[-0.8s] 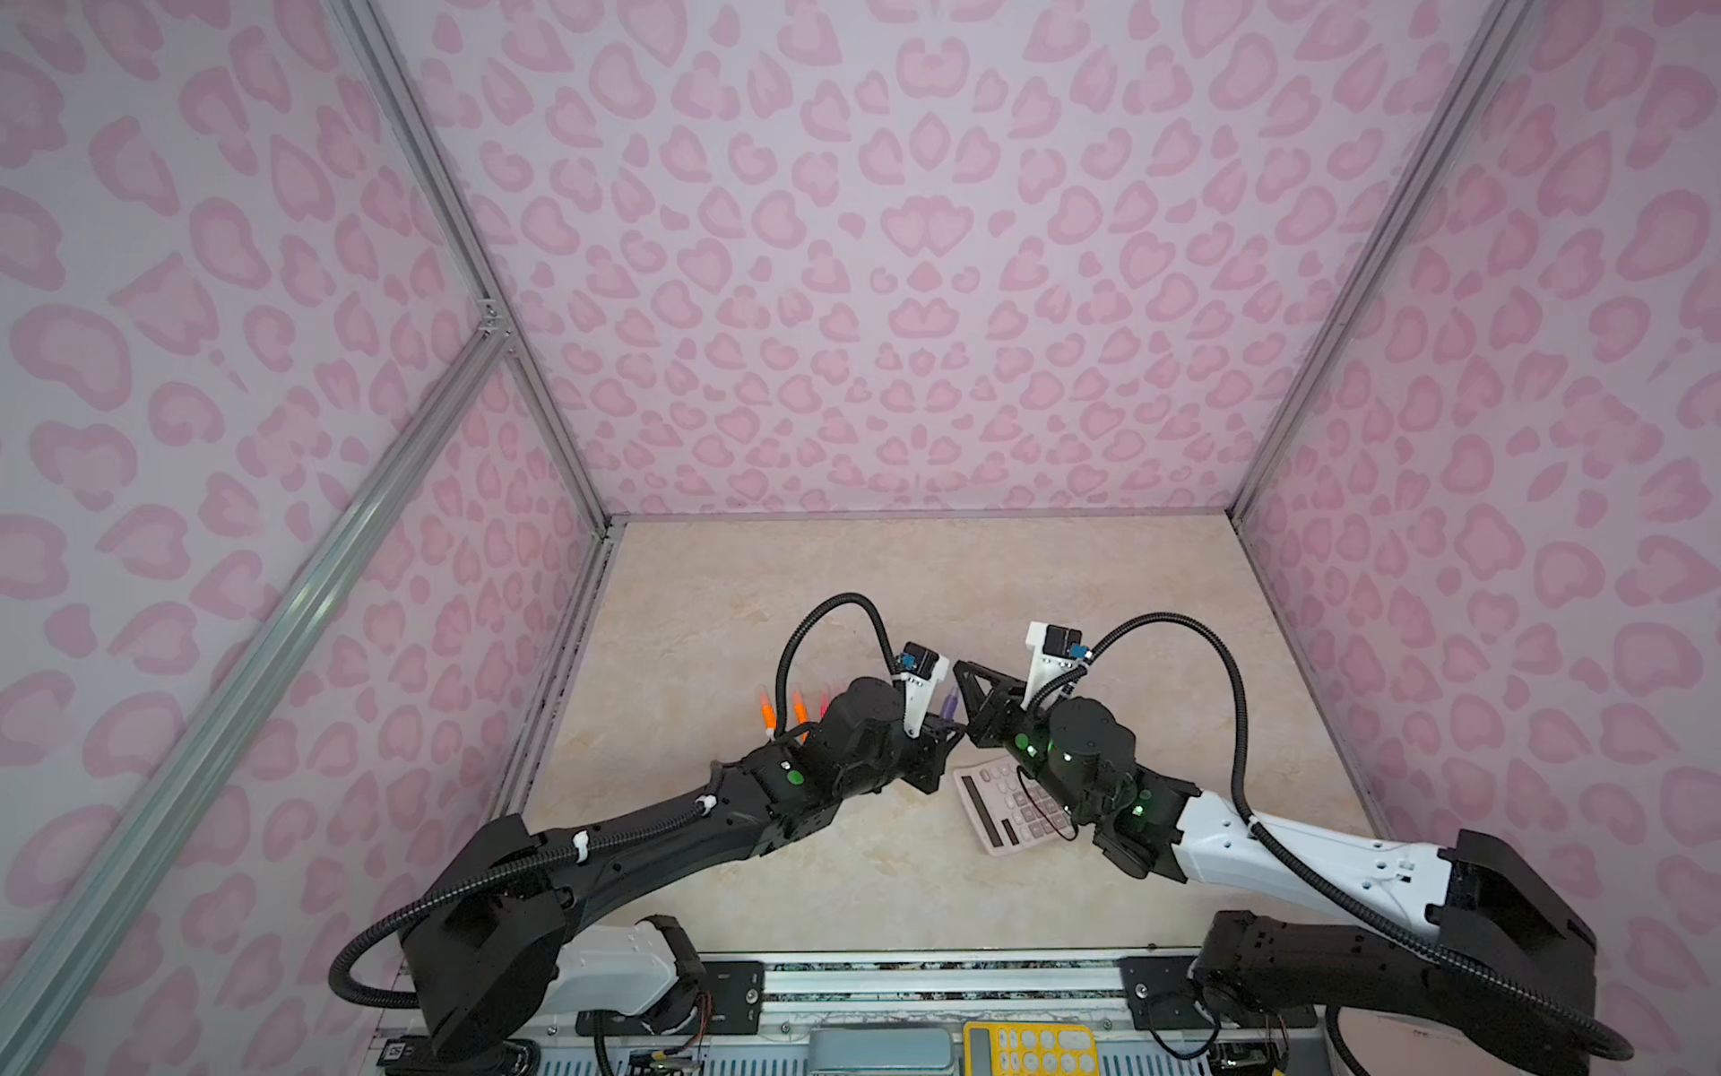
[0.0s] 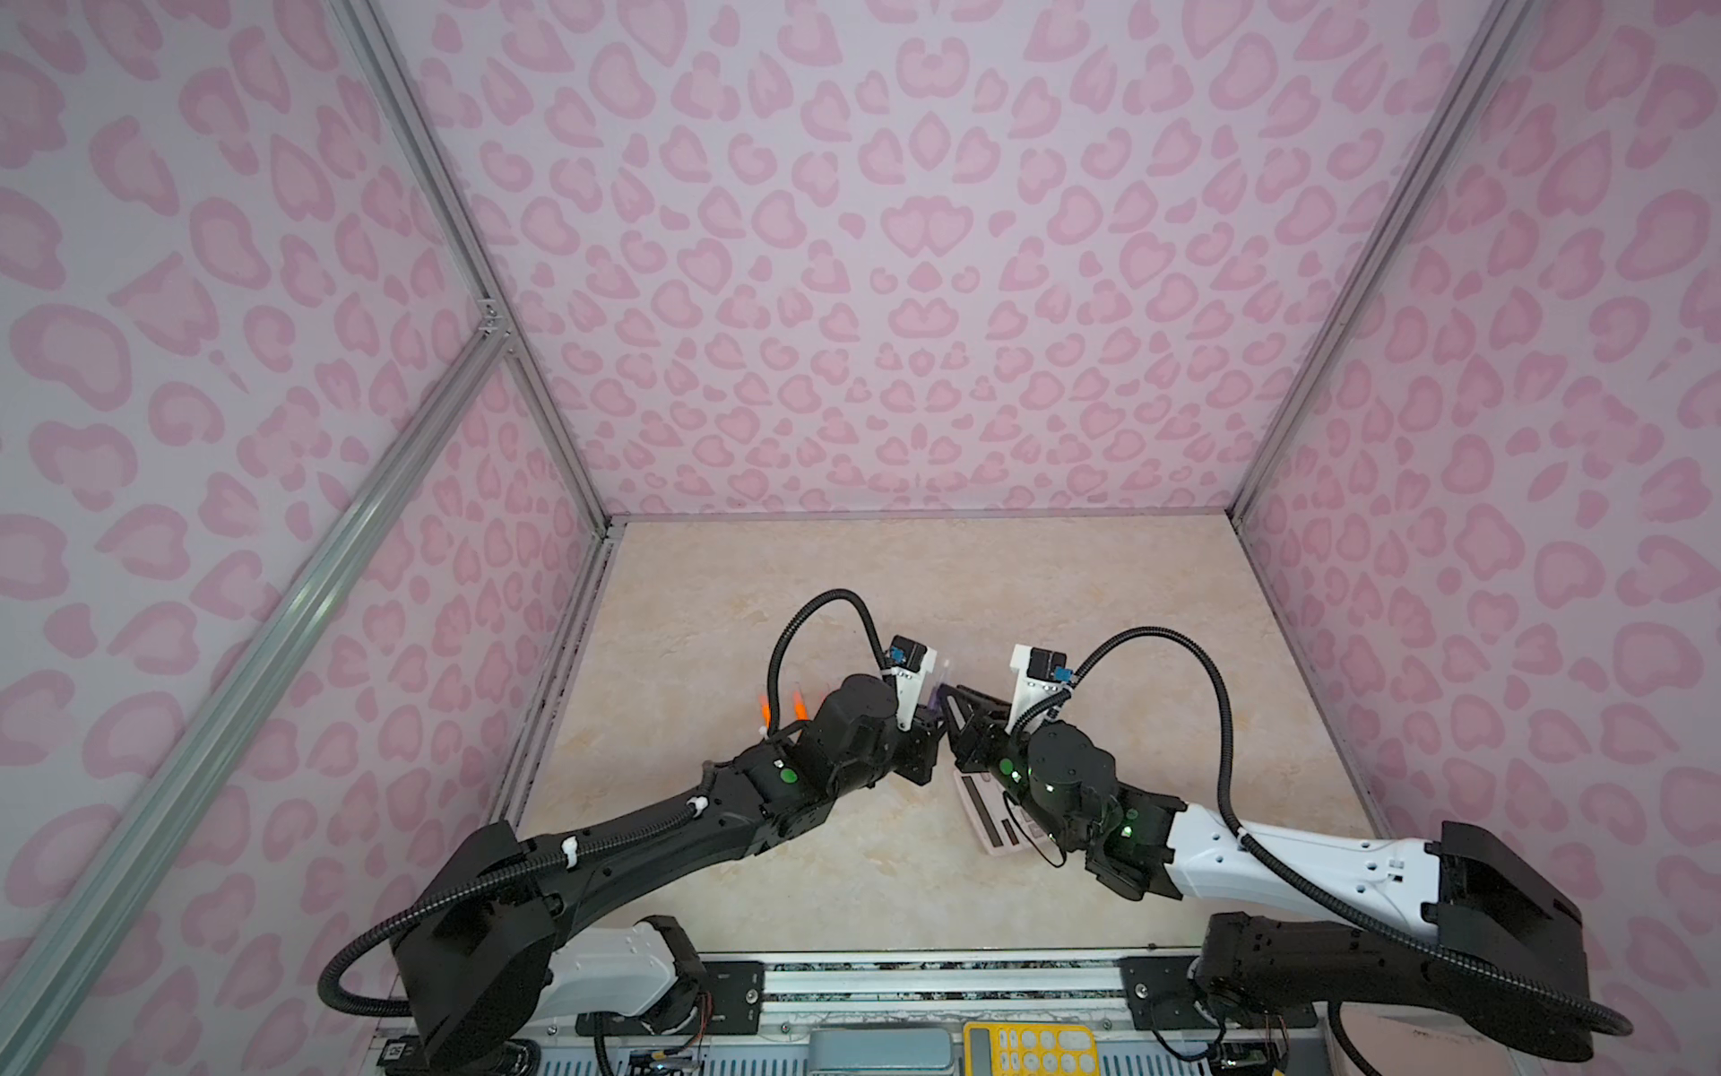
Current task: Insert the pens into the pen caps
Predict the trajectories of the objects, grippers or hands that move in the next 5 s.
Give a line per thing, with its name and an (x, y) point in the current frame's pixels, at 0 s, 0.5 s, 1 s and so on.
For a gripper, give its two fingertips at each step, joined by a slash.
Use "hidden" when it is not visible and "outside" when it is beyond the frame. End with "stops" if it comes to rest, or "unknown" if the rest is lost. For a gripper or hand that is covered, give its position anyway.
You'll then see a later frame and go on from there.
purple pen: (938, 705) (944, 703) (947, 702) (949, 702) (946, 707) (937, 717) (915, 724) hidden hidden (906, 721) (905, 719)
robot's left gripper: (944, 717)/(954, 722) (948, 720)/(957, 724) (956, 721)/(965, 726) (957, 721)/(967, 726) (952, 722)/(962, 727) (953, 738)/(962, 744) (922, 744)/(931, 749) (915, 748)/(923, 753) (896, 694)/(906, 695) (920, 715)/(930, 715) (914, 724)/(924, 725)
robot's right gripper: (943, 686)/(957, 687) (955, 659)/(982, 662) (940, 643)/(961, 646) (943, 642)/(954, 644) (940, 646)/(945, 646) (945, 668)/(950, 669) (910, 679)/(915, 680) (902, 683)/(907, 683) (963, 674)/(985, 681) (1023, 662)/(1049, 674) (1021, 662)/(1046, 674)

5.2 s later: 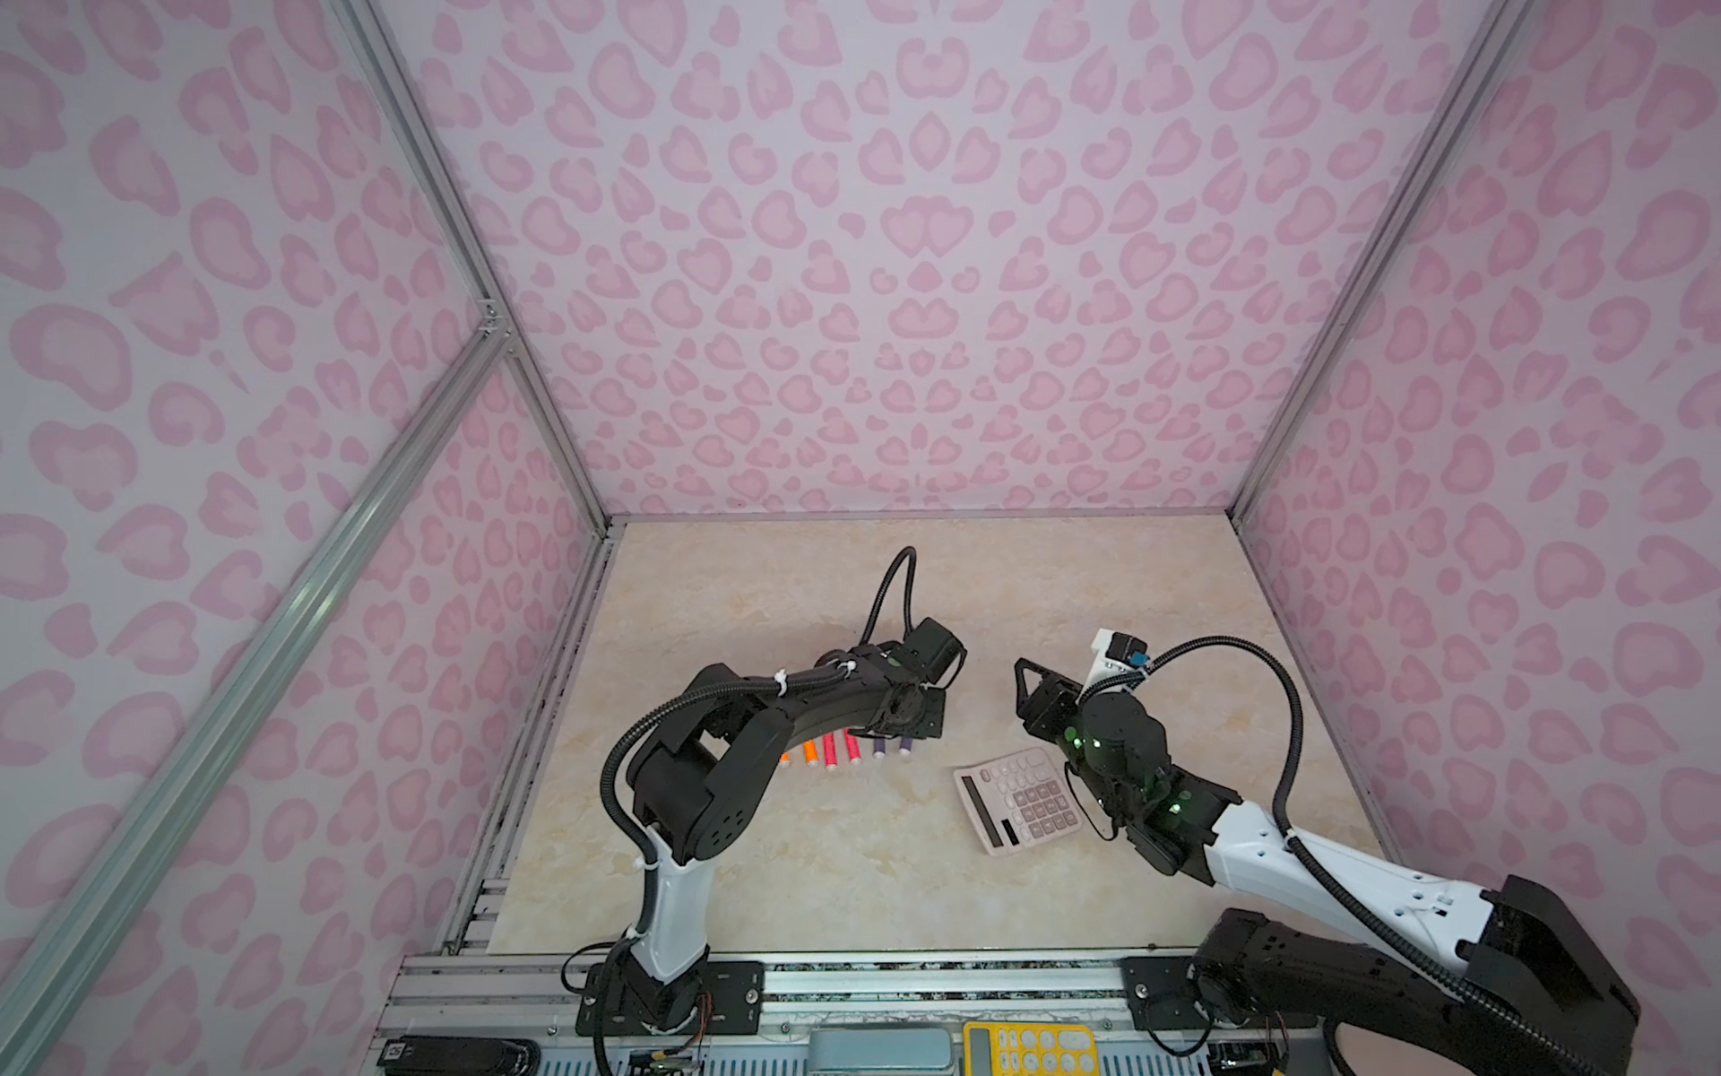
robot's left gripper: (909, 720)/(919, 721) (901, 715)/(915, 717) (900, 715)/(910, 717) (885, 721)/(912, 726) (832, 684)/(886, 689) (614, 732)/(682, 685) (578, 736)/(640, 682) (627, 691)/(704, 653) (641, 727)/(711, 711) (646, 685)/(714, 673) (648, 664)/(715, 652)
robot's right gripper: (1020, 661)/(1046, 673) (1021, 660)/(1046, 672) (1026, 660)/(1051, 672) (1032, 652)/(1062, 667) (1106, 599)/(1157, 624) (1162, 652)/(1238, 671) (1147, 668)/(1216, 676) (1159, 664)/(1230, 677) (1163, 680)/(1233, 693) (1157, 673)/(1224, 684) (1132, 649)/(1200, 655)

